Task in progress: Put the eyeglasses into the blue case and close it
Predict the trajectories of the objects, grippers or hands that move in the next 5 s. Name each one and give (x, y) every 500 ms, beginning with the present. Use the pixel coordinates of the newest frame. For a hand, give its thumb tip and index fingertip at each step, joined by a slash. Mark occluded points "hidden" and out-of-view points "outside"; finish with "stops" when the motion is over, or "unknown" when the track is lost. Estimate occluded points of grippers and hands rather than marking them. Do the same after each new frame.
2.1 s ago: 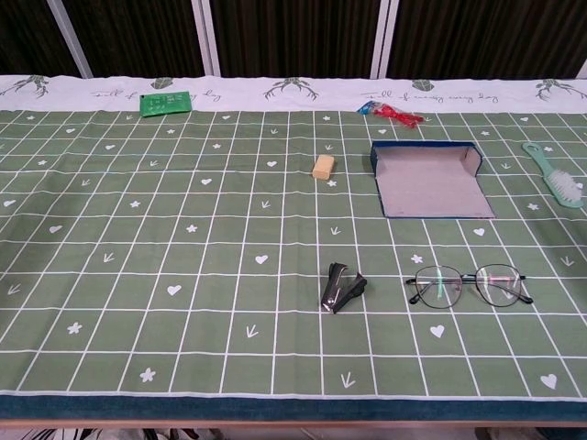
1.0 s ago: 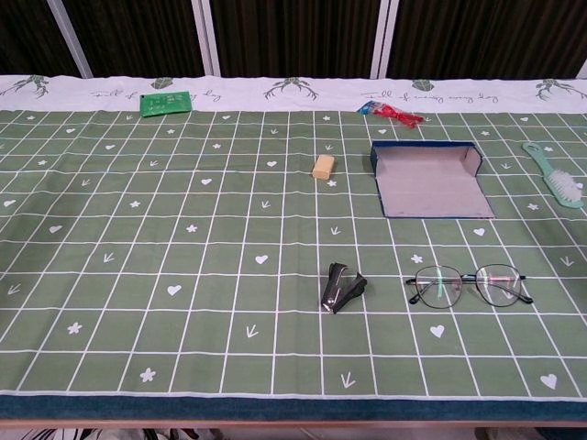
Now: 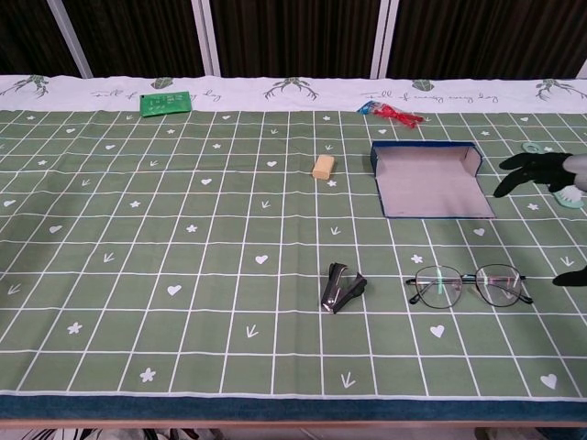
black-framed eyeglasses: (469, 286) (469, 286) (469, 286) (469, 286) (469, 286) (468, 286) (468, 285) (468, 285) (468, 285) (467, 281) (463, 251)
five-fingered robot hand: (555, 281)/(496, 194) (498, 292)/(461, 235) (480, 282)/(458, 248) (481, 282)/(468, 258) (478, 285)/(470, 265) (473, 283)/(471, 270) (469, 279)/(470, 272) (463, 278)/(467, 273) (463, 277)/(465, 273) (463, 273)/(464, 268) (460, 244)/(461, 238)

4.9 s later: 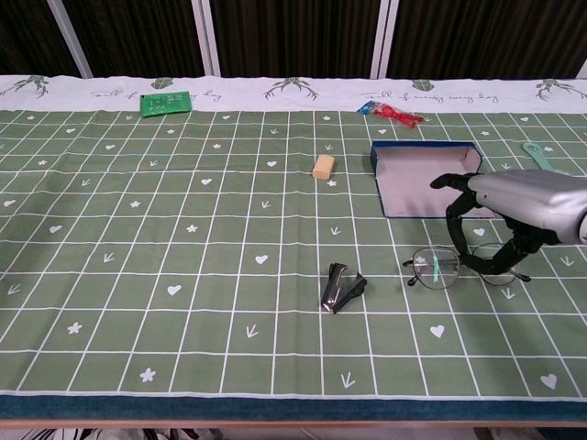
black-framed eyeglasses: (465, 266) (454, 193) (437, 171) (425, 165) (425, 160) (428, 161) (432, 163) (432, 162) (434, 163) (438, 164) (441, 166)
five-fingered robot hand: (462, 258)/(463, 253) (450, 186)/(452, 180) (433, 165)/(434, 160) (420, 160)/(422, 156) (421, 155)/(423, 151) (424, 156)/(426, 152) (428, 158)/(429, 153) (427, 156)/(429, 152) (429, 158)/(431, 153) (434, 158)/(435, 153) (435, 161)/(436, 156)

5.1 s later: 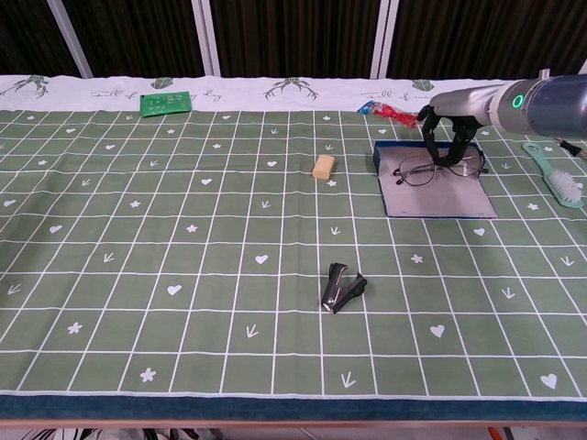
black-framed eyeglasses: (441, 167) (428, 166) (427, 168) (427, 168) (427, 168) (427, 168) (427, 168) (427, 168) (427, 168) (427, 167) (431, 163)
five-fingered robot hand: (436, 162)/(437, 157) (427, 160)/(427, 156) (432, 159)/(428, 148) (442, 166)/(418, 123) (467, 185)/(436, 130) (467, 199)/(435, 148) (460, 207)/(430, 159) (456, 210)/(426, 164) (456, 211)/(425, 166) (455, 208)/(426, 164) (457, 202)/(430, 160)

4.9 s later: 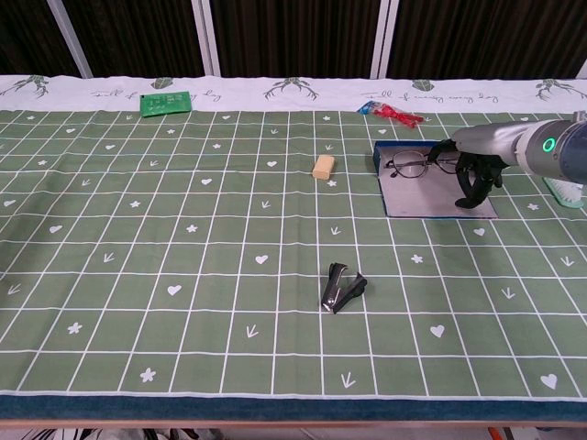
black-framed eyeglasses: (431, 163) (431, 160) (431, 160) (431, 160) (431, 160) (431, 160) (431, 160) (431, 160) (429, 157) (427, 151) (426, 148)
blue glasses case: (433, 179) (433, 179) (433, 179) (433, 179) (433, 179) (433, 179) (433, 179) (433, 179) (432, 172) (429, 159) (428, 154)
five-fingered robot hand: (457, 203)/(430, 160) (456, 198)/(431, 159) (453, 194)/(427, 148) (464, 203)/(431, 135) (455, 216)/(429, 158) (450, 220)/(429, 170) (449, 221)/(429, 174) (448, 220)/(429, 175) (446, 209)/(429, 177) (444, 189)/(429, 164) (441, 175)/(429, 150)

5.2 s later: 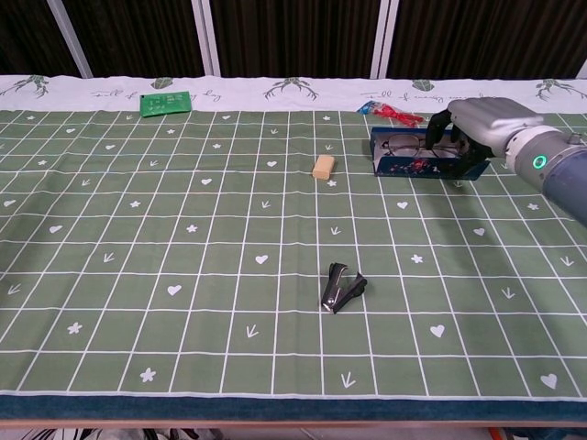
blue glasses case: (428, 154) (428, 154) (428, 154) (424, 161) (424, 172) (425, 185) (421, 180) stops
five-fingered robot hand: (440, 171)/(428, 148) (435, 168)/(431, 157) (435, 168)/(432, 157) (433, 172)/(428, 163) (435, 174)/(431, 165) (438, 176)/(436, 166) (428, 162)/(427, 154) (424, 159)/(420, 149) (421, 165)/(403, 132) (431, 176)/(401, 119) (441, 187)/(409, 133)

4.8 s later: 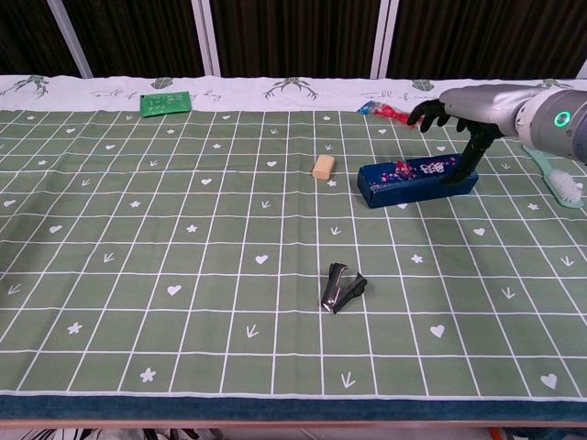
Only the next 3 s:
five-fingered robot hand: (443, 181)/(410, 123) (437, 196)/(406, 148) (429, 189)/(405, 156) (428, 186)/(408, 160) (437, 189)/(402, 142) (490, 180)/(452, 105) outside

